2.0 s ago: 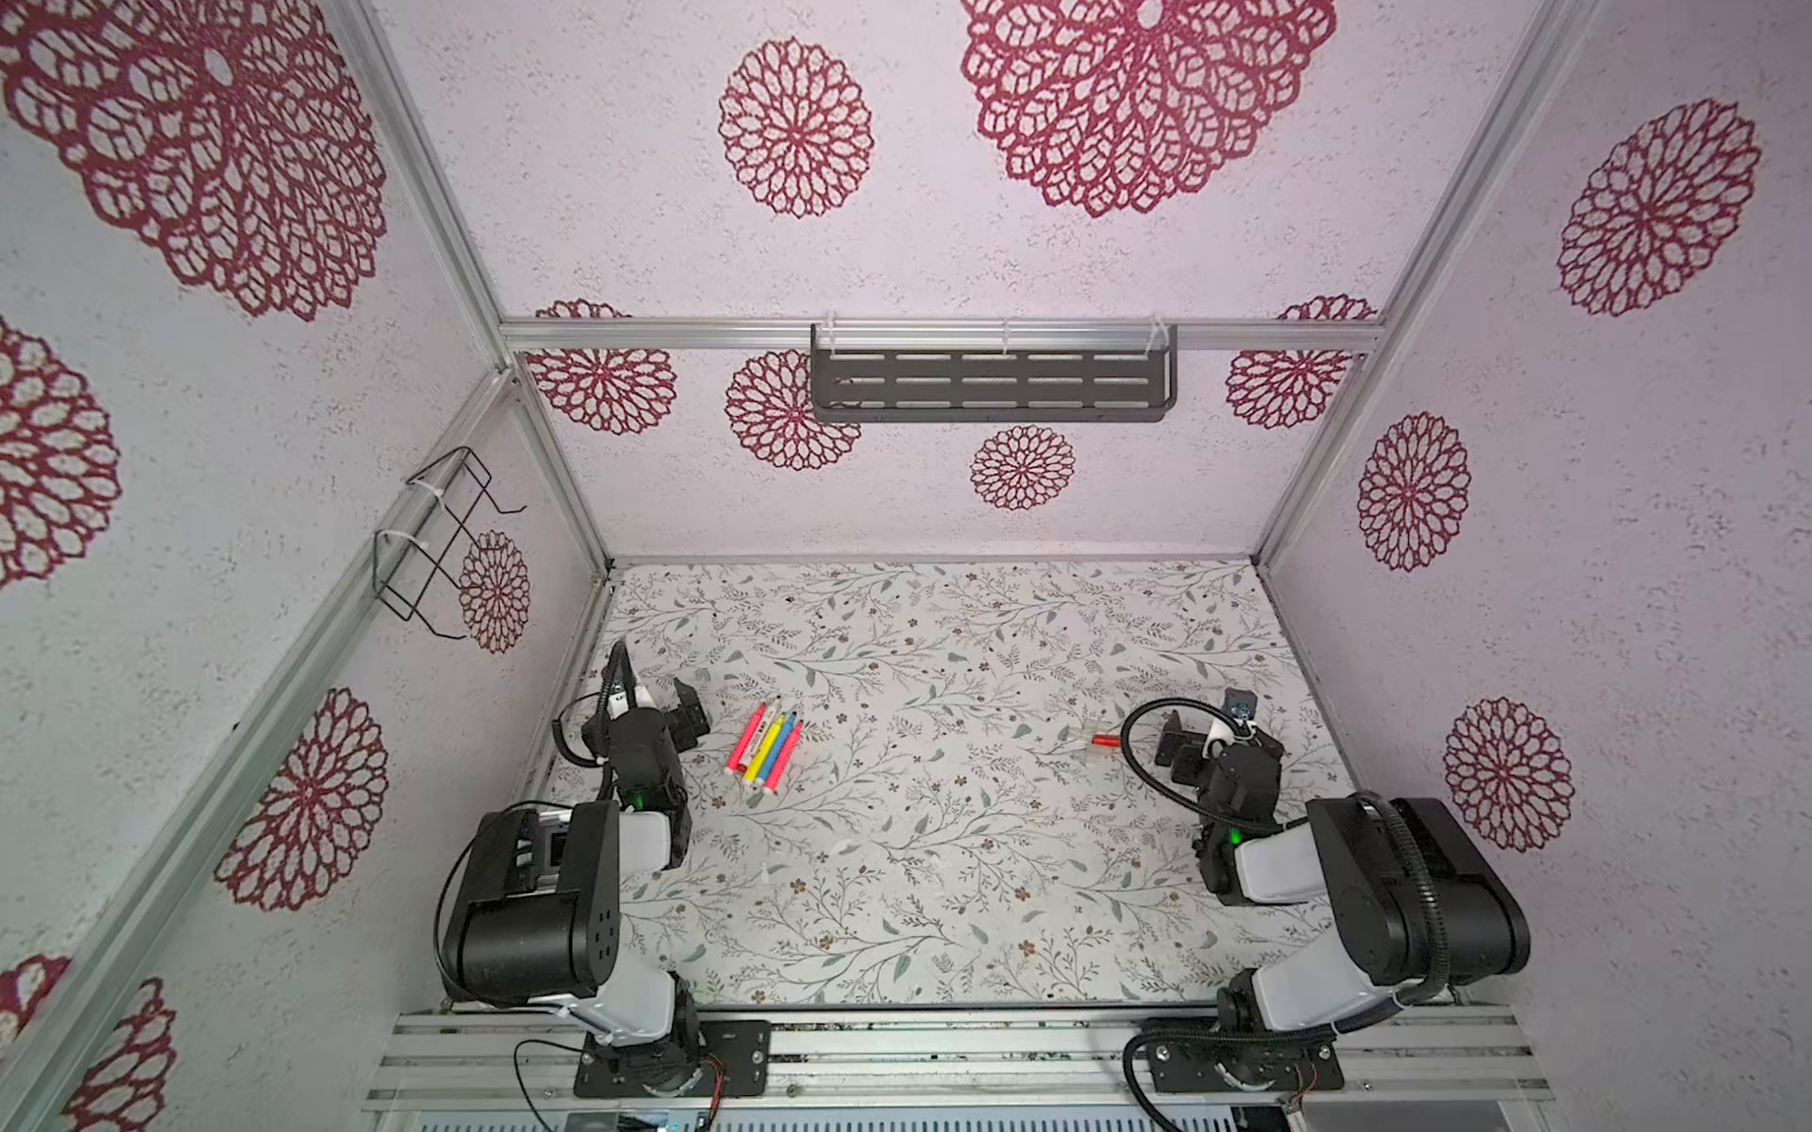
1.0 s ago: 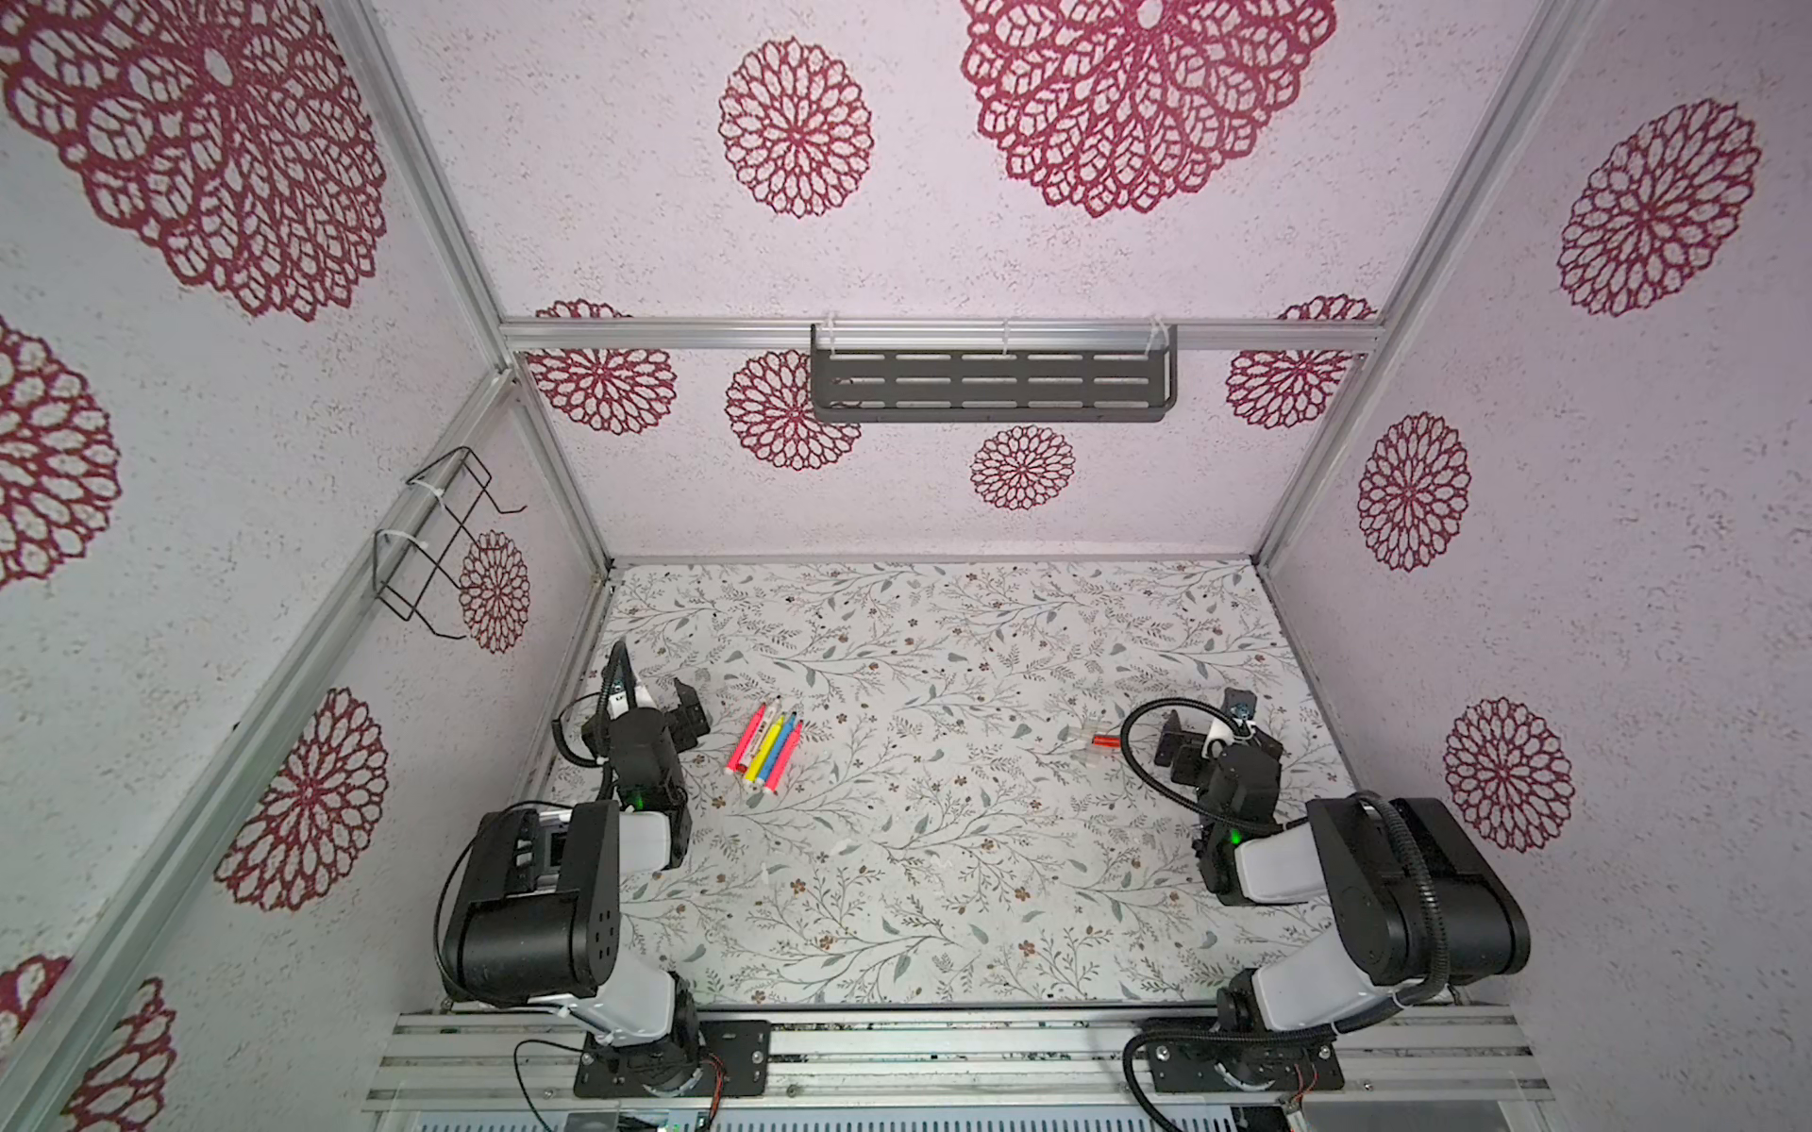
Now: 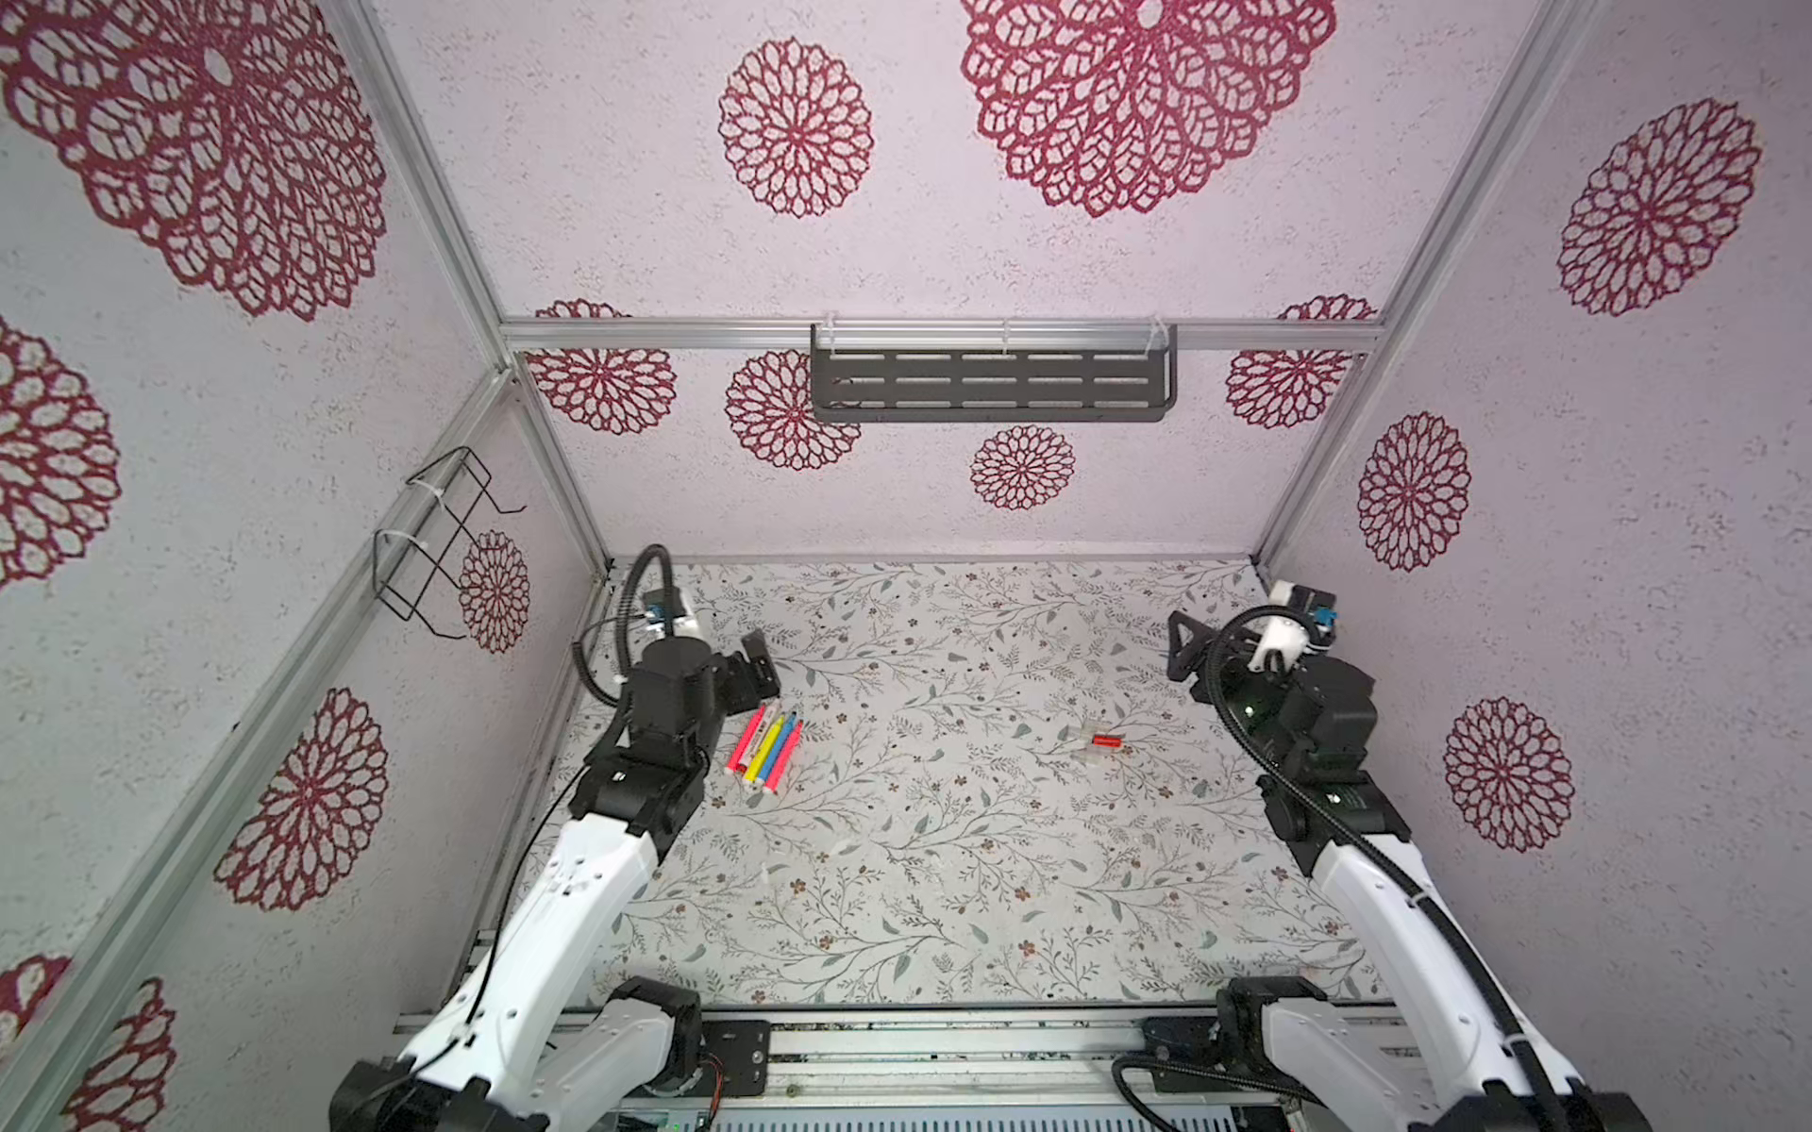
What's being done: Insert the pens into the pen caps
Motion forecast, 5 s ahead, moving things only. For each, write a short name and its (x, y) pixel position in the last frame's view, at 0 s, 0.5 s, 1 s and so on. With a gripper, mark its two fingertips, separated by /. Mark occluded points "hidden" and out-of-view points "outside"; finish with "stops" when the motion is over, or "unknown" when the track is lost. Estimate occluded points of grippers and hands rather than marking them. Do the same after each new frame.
pink highlighter pen: (782, 756) (782, 756) (782, 756) (782, 756) (782, 756) (785, 756) (807, 756) (827, 764) (892, 724) (918, 730) (944, 736)
robot's left gripper: (684, 656)/(758, 635) (774, 736)/(820, 726) (780, 745)/(816, 740) (781, 755)/(812, 752) (779, 752)/(807, 751) (778, 756)/(805, 755) (804, 762)/(824, 763) (826, 768)/(837, 768) (889, 728)/(898, 729) (924, 727)/(932, 730) (952, 740)/(960, 743)
robot's right gripper: (1173, 616)/(1235, 630) (1123, 684)/(1173, 691) (1082, 710)/(1124, 711) (1087, 702)/(1128, 705) (1088, 696)/(1128, 699) (1088, 688)/(1127, 691) (1090, 684)/(1129, 687) (1094, 681)/(1132, 684) (1057, 711)/(1085, 710) (1018, 726)/(1035, 719) (988, 724)/(1002, 716)

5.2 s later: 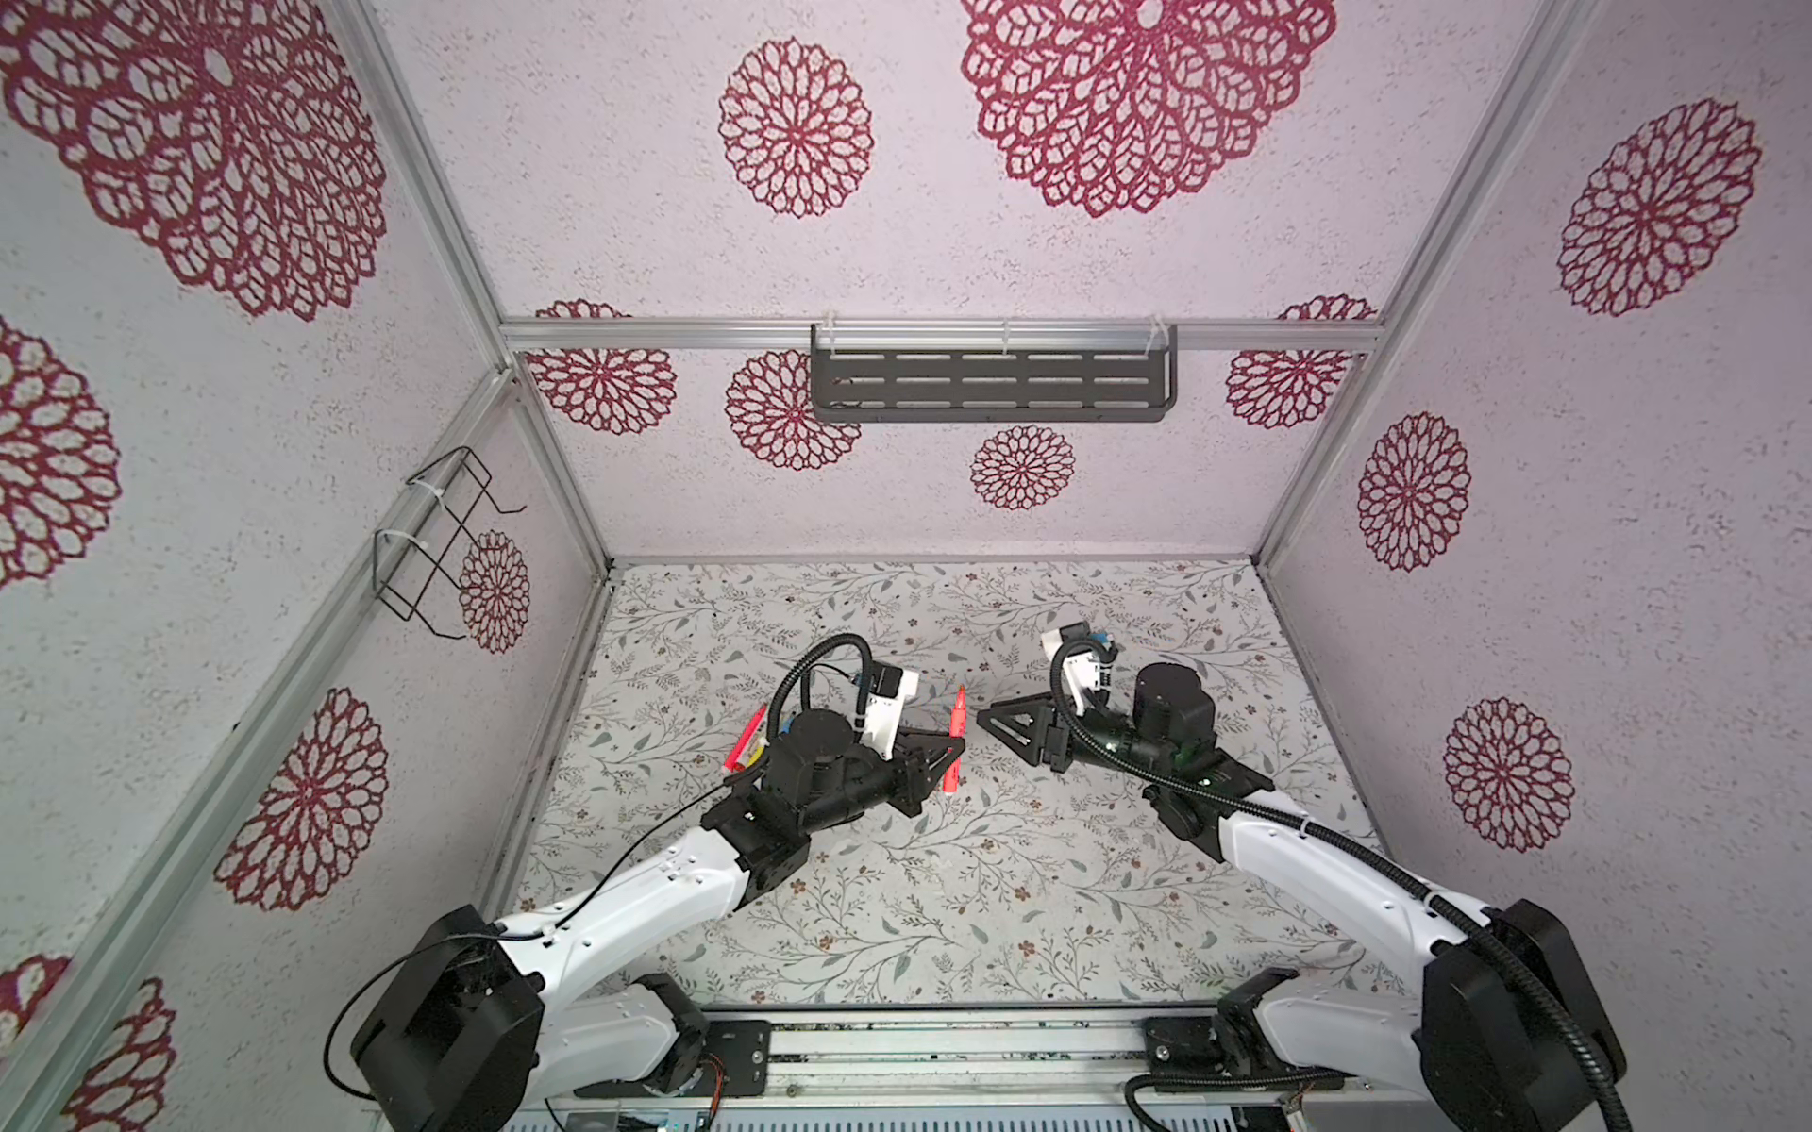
pink highlighter pen: (954, 739) (960, 747) (963, 747) (964, 741) (968, 733) (950, 729) (928, 736) (923, 741) (913, 749) stops
robot's left gripper: (955, 743)/(964, 747) (962, 751)/(970, 755) (962, 751)/(970, 756) (958, 744)/(985, 758) (966, 754)/(987, 765) (956, 747)/(966, 751) (936, 759)/(946, 763) (932, 764)/(942, 768) (921, 775)/(930, 779) stops
robot's right gripper: (977, 718)/(989, 710) (959, 720)/(970, 713) (957, 719)/(961, 717) (959, 716)/(963, 713) (963, 710)/(966, 707) (971, 703)/(992, 695) (1091, 680)/(1128, 695) (1094, 707)/(1132, 717) (1079, 737)/(1114, 740) (1062, 749)/(1095, 750) (1059, 754)/(1092, 754)

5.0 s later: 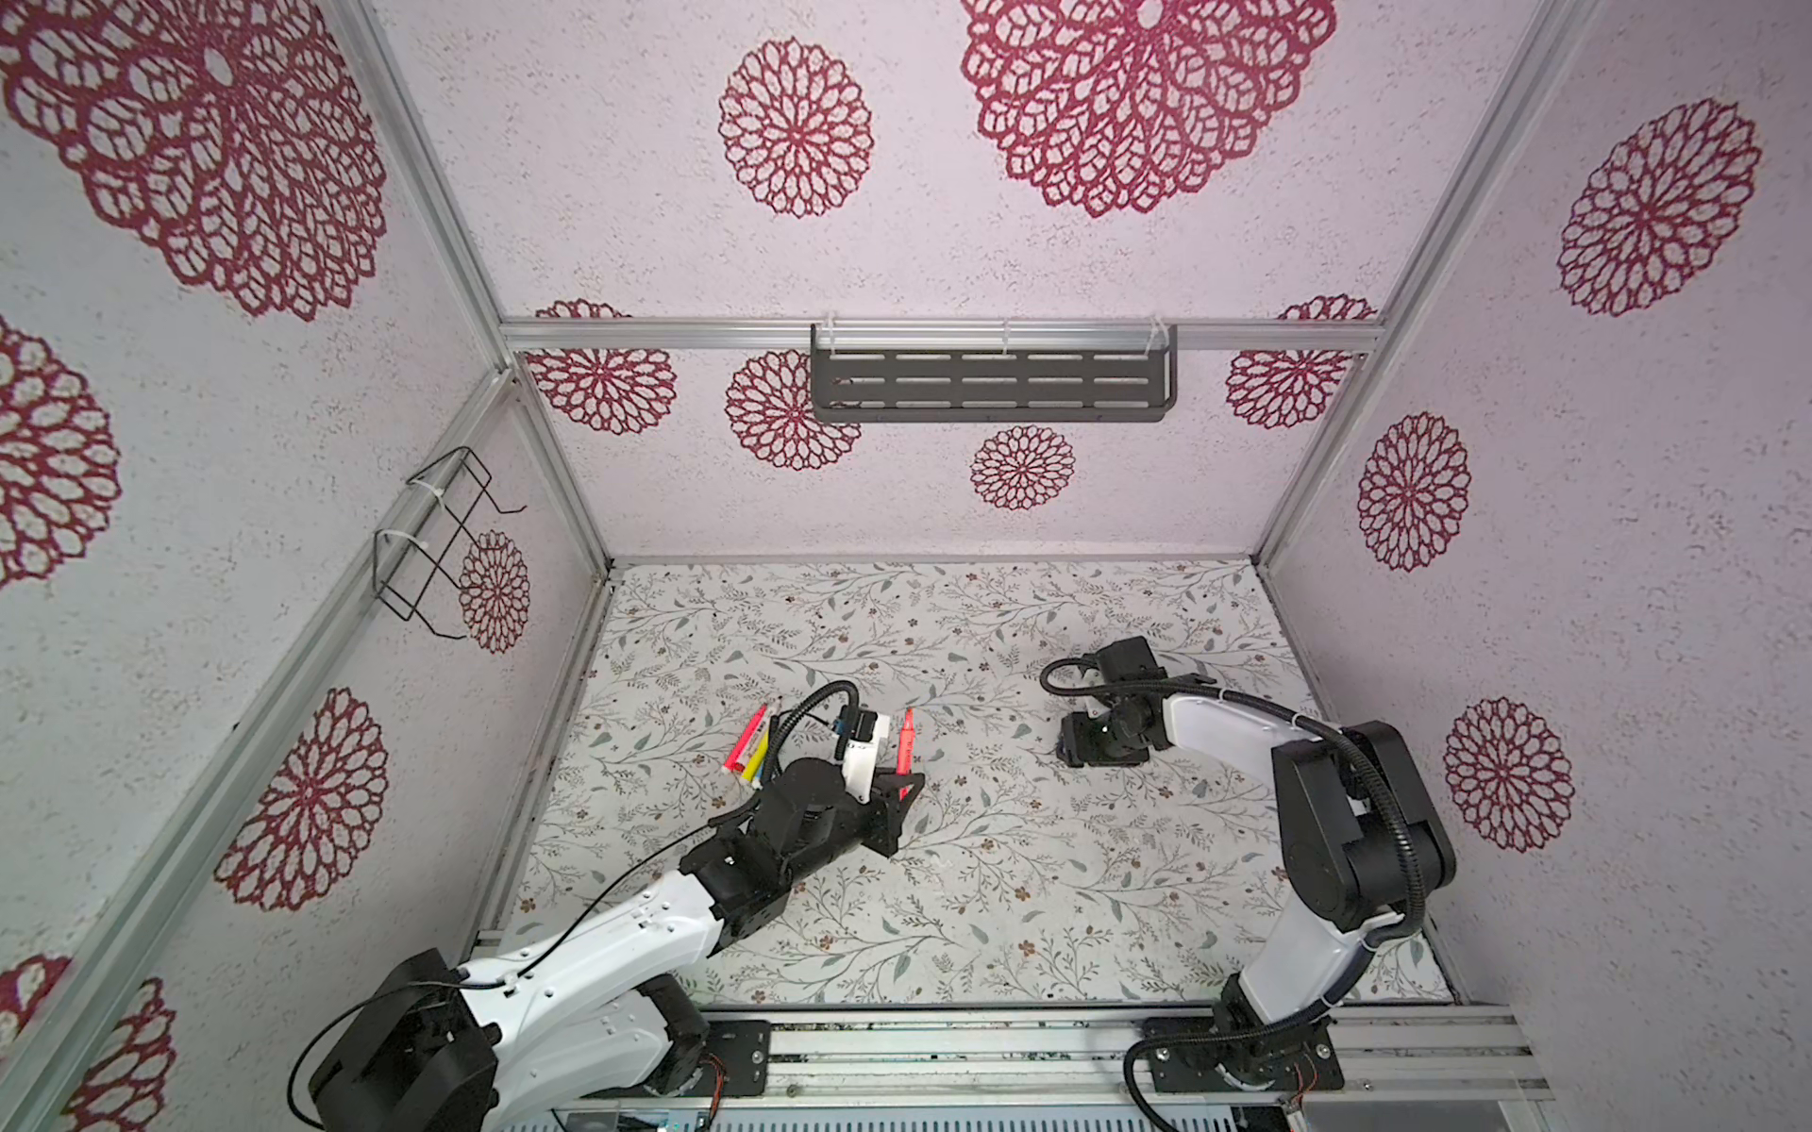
clear pen cap: (1039, 758) (1039, 758) (1039, 758) hidden hidden hidden hidden hidden hidden hidden (988, 685)
robot's right gripper: (1059, 754)/(1092, 754) (1045, 768)/(1077, 765) (1038, 756)/(1071, 753) (1013, 763)/(1044, 757) (1017, 787)/(1047, 780) (1029, 761)/(1061, 757) (1043, 764)/(1075, 763) (1048, 777)/(1073, 775) (1052, 779)/(1067, 778) (1041, 760)/(1049, 759) (994, 681)/(1000, 679)

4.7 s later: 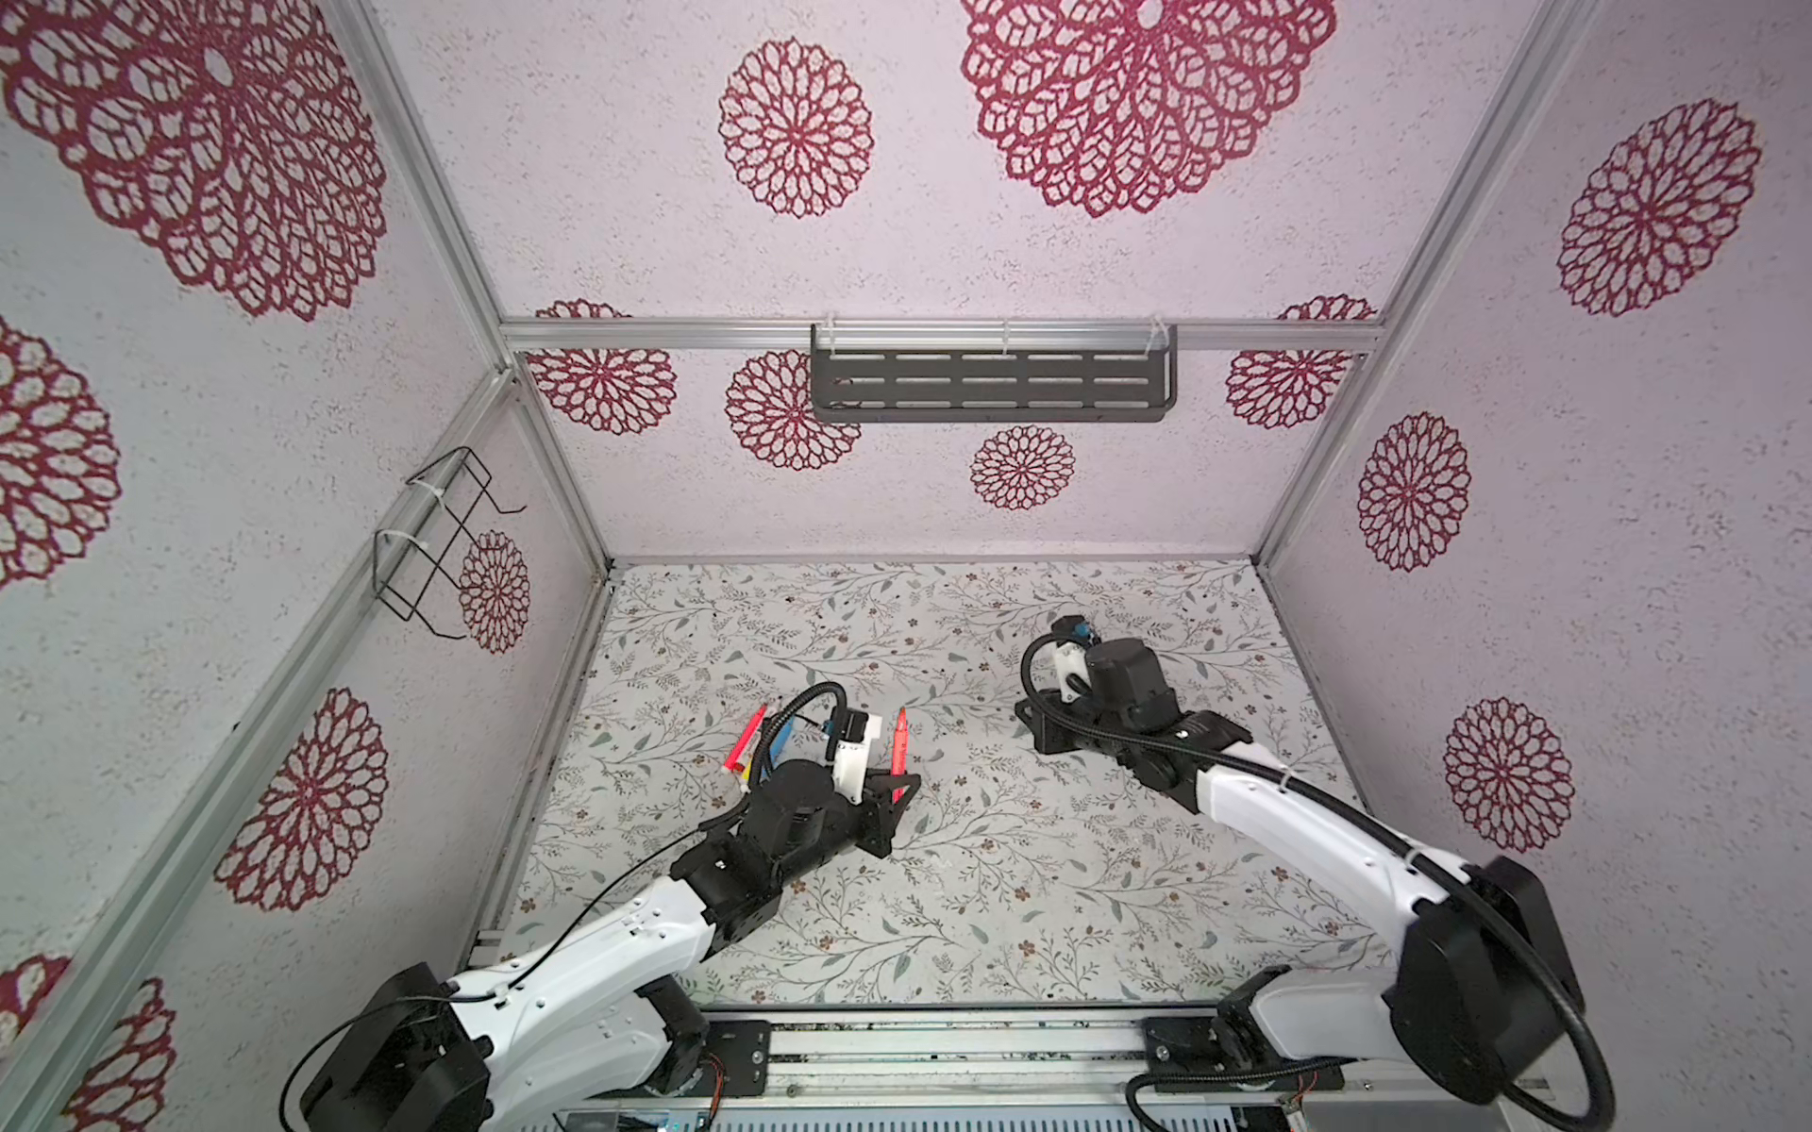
pink highlighter pen: (900, 756) (936, 766) stops
clear pen cap: hidden (984, 685) (964, 685) (951, 689) (946, 702) (942, 700) (940, 697) (941, 700) (943, 705) hidden hidden
robot's left gripper: (907, 777)/(917, 780) (950, 790)/(960, 795) (958, 780)/(967, 784) stops
robot's right gripper: (1019, 710)/(1028, 708) (986, 672)/(990, 671) (964, 674)/(967, 671) (950, 684)/(953, 681) (946, 693)/(949, 690) (942, 715)/(946, 708) (968, 716)/(976, 696) (953, 655)/(972, 640) (934, 664)/(954, 650) (898, 686)/(918, 672) (897, 699)/(902, 695)

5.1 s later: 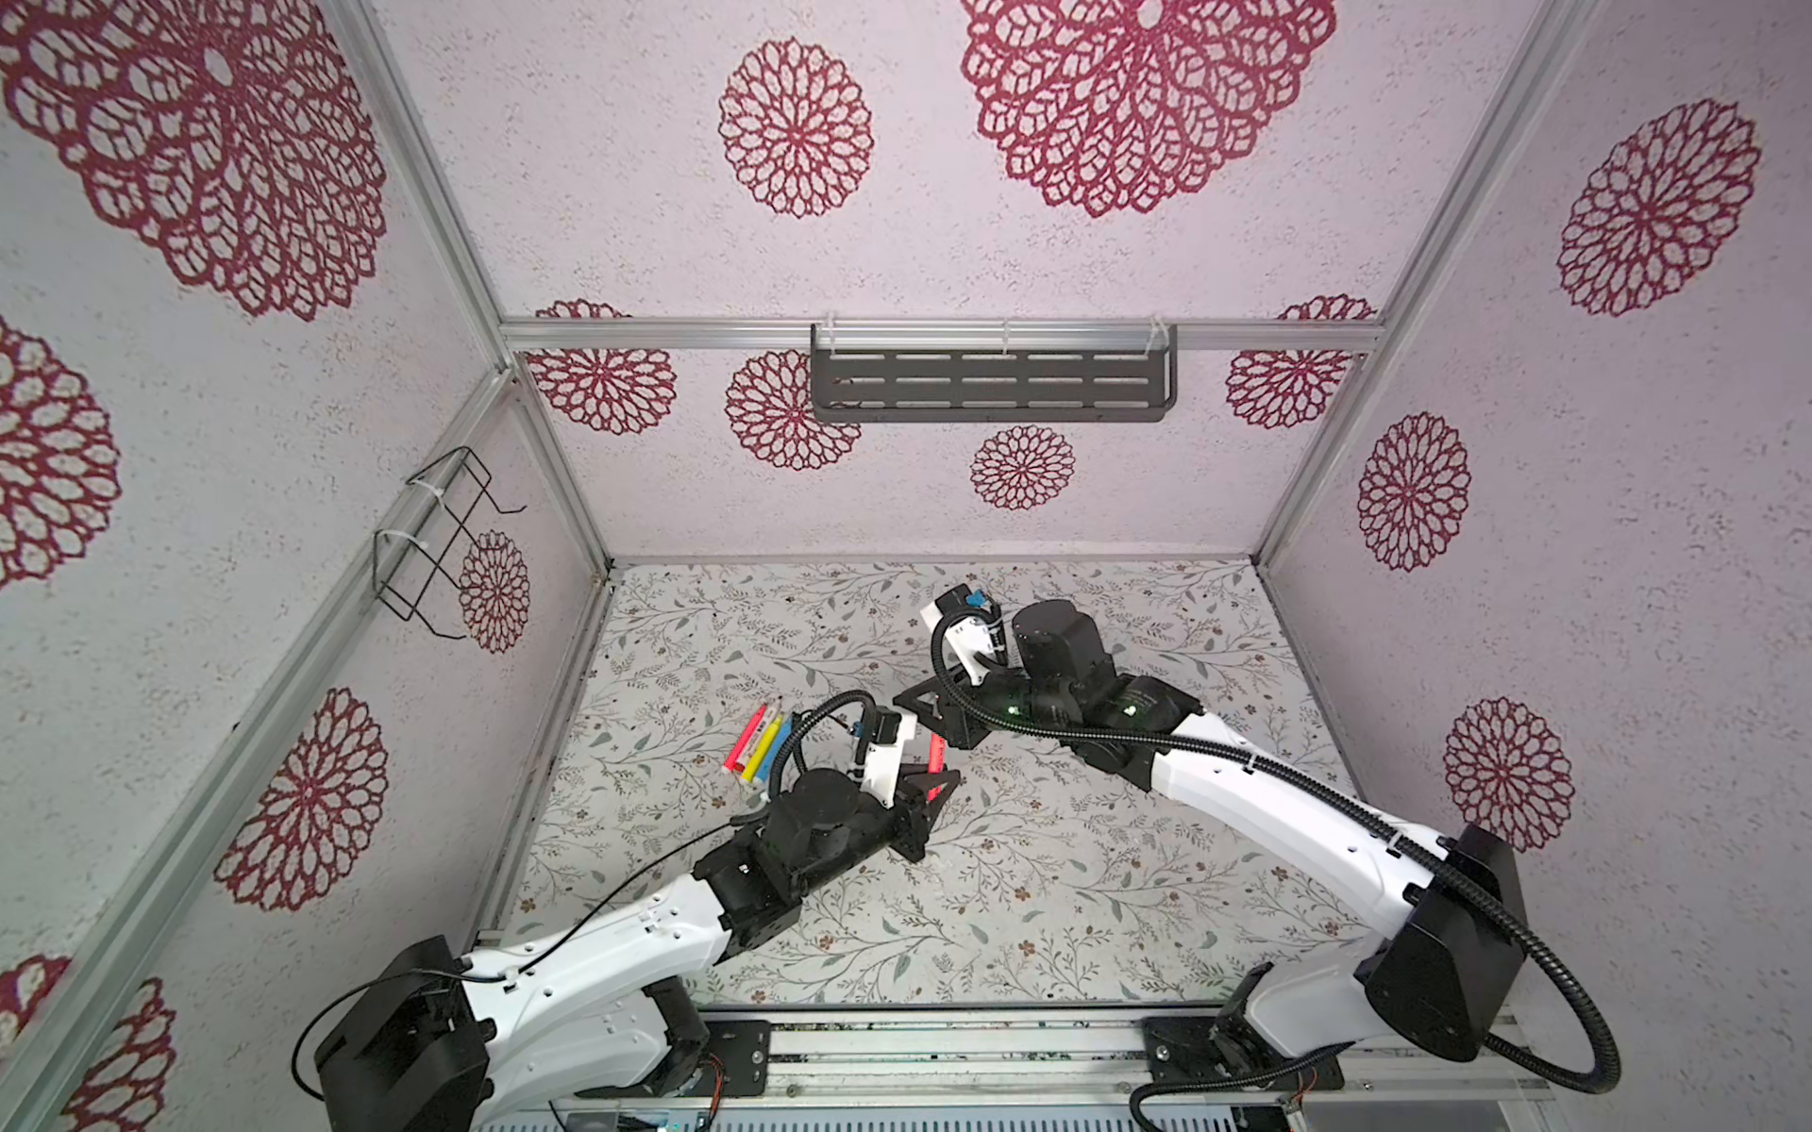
pink highlighter pen: (937, 756) (934, 756) (934, 744) (932, 745) (930, 751) (919, 767) (909, 773) (909, 773) (886, 716) stops
clear pen cap: hidden hidden (934, 694) (934, 697) (931, 703) (928, 722) (920, 730) (920, 728) (889, 674) stops
robot's left gripper: (948, 770)/(958, 776) (946, 771)/(955, 776) (945, 752)/(955, 758) (945, 752)/(954, 757) (940, 758)/(950, 763) (926, 781)/(935, 787) (914, 788)/(922, 793) (917, 787)/(924, 791) (902, 737)/(911, 741) (887, 748)/(896, 751) (900, 737)/(908, 741)
robot's right gripper: (897, 703)/(903, 699) (900, 727)/(912, 719) (907, 718)/(934, 699) (910, 673)/(929, 660) (910, 686)/(916, 681) (911, 713)/(917, 710) (905, 720)/(911, 718) (902, 724)/(908, 722) (941, 716)/(971, 705) (949, 733)/(973, 716) (942, 734)/(964, 718)

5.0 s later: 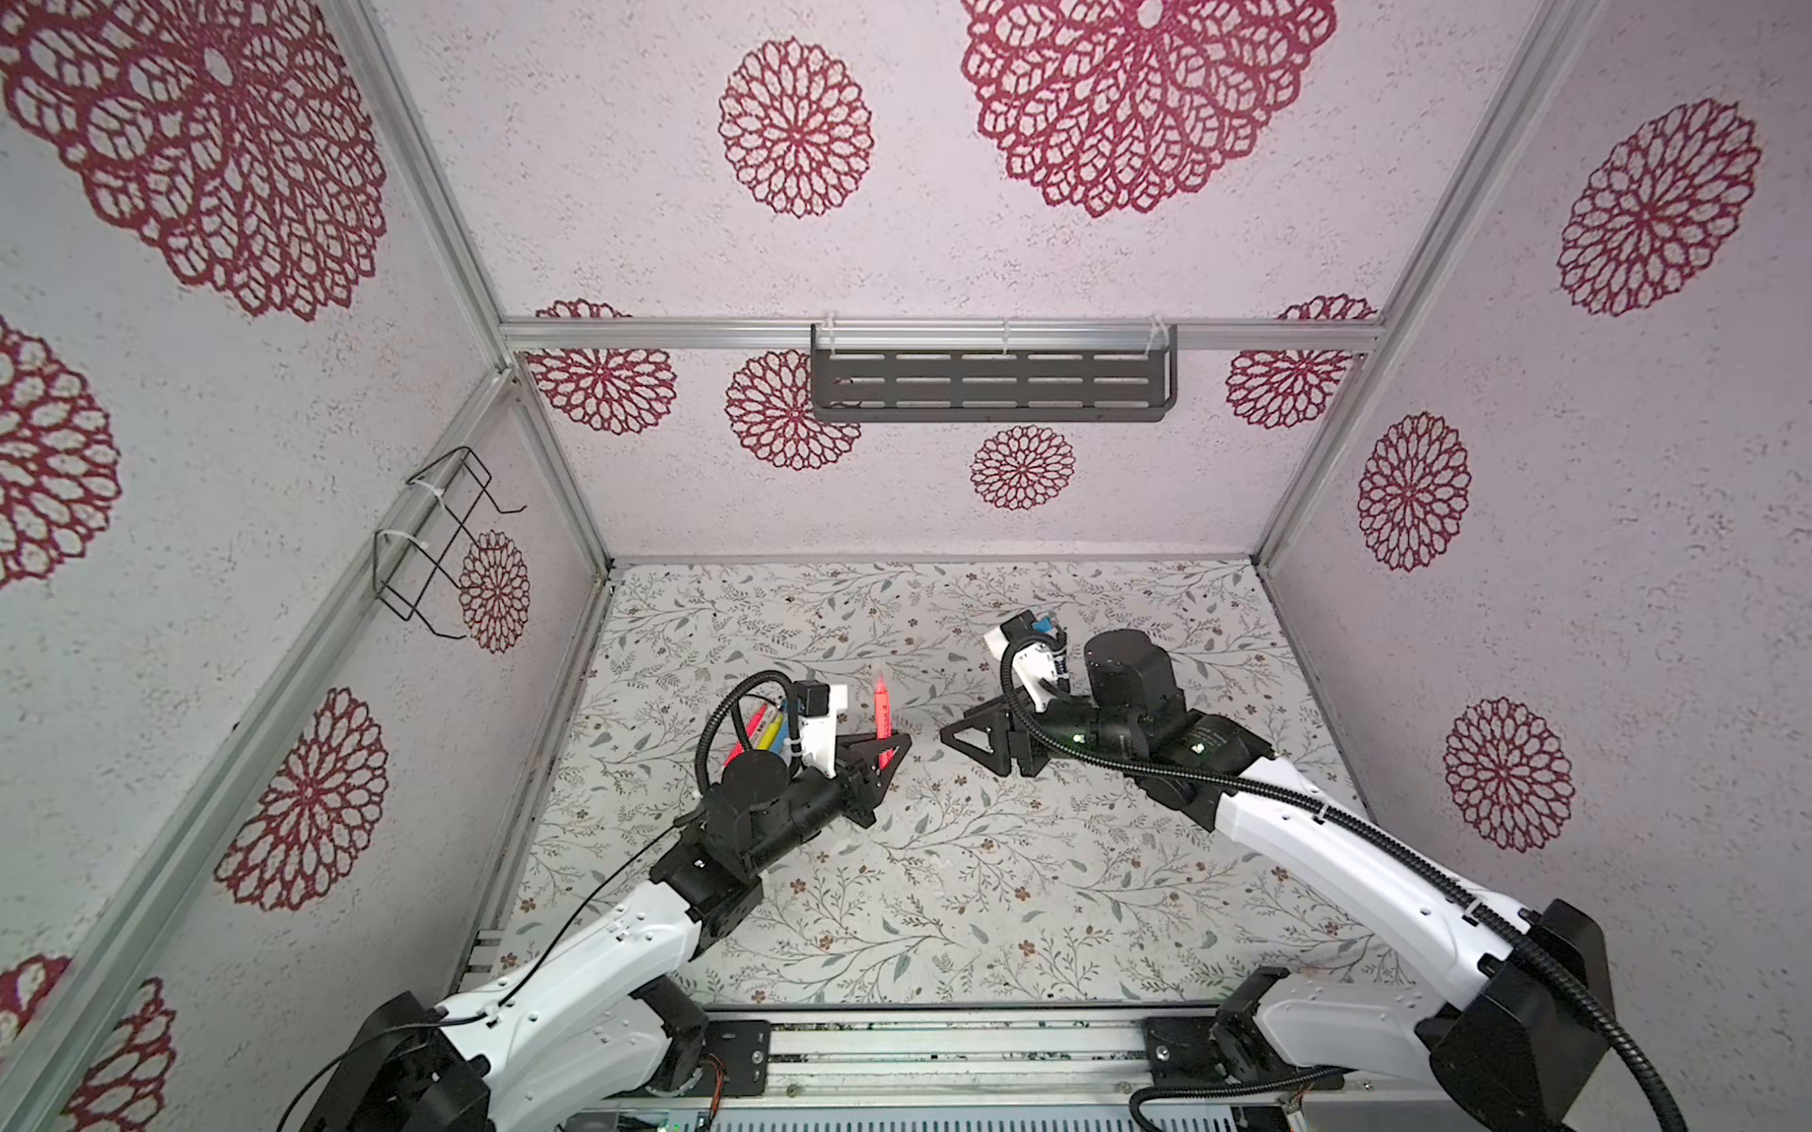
pink highlighter pen: (880, 722) (895, 726) (901, 731) (905, 733) (965, 708) (991, 686) (999, 659) (1002, 642) stops
clear pen cap: (880, 676) (892, 681) (900, 684) (905, 685) (965, 669) hidden hidden hidden (999, 617) stops
robot's left gripper: (900, 737)/(908, 741) (911, 743)/(919, 746) (919, 750)/(927, 753) (916, 746)/(931, 753) (883, 748)/(924, 759) (845, 745)/(889, 752) (830, 749)/(875, 754) (822, 749)/(867, 754) (801, 751)/(849, 754) (768, 759)/(811, 753) (759, 757)/(798, 751)
robot's right gripper: (942, 734)/(964, 718) (924, 727)/(942, 712) (890, 730)/(904, 718) (894, 728)/(899, 723) (966, 693)/(974, 692) (987, 676)/(995, 676) (998, 646)/(1005, 646) (993, 629)/(1016, 630) (1001, 599)/(1027, 600) (1017, 634)/(1047, 630) (1039, 735)/(1069, 733)

